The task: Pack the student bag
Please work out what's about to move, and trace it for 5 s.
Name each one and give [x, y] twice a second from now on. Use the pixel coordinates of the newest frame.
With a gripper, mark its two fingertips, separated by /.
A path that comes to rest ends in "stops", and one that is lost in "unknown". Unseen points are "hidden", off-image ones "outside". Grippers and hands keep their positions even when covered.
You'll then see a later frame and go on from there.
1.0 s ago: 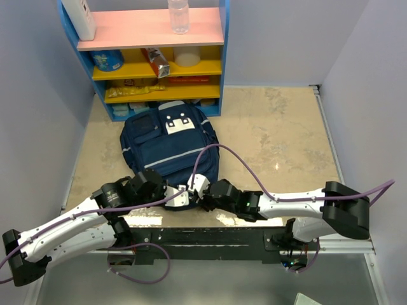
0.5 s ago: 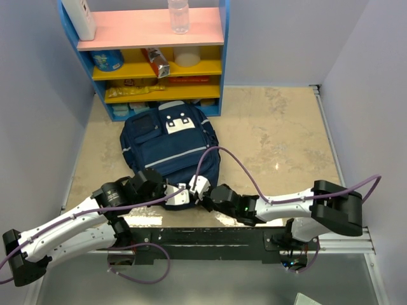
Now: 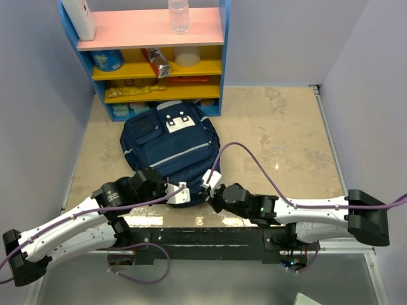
navy blue backpack: [172, 151] [173, 153] [176, 156] [176, 157] [176, 158] [176, 158] [176, 158] [176, 158] [176, 161] [176, 164] [177, 166]
robot's left gripper: [167, 187]/[167, 189] [167, 189]/[167, 190] [173, 189]/[173, 192] [187, 194]/[184, 210] [192, 196]/[190, 207] [191, 201]/[191, 201] [189, 199]/[189, 199] [174, 205]/[174, 205] [172, 207]/[172, 207] [182, 206]/[182, 206] [216, 167]/[212, 193]
robot's right gripper: [202, 196]/[202, 196] [206, 201]/[206, 201] [207, 204]/[207, 204] [204, 209]/[204, 209] [202, 210]/[202, 210] [205, 206]/[205, 206] [220, 192]/[220, 192] [225, 175]/[225, 175] [219, 158]/[219, 158] [216, 148]/[218, 148] [220, 131]/[236, 131]

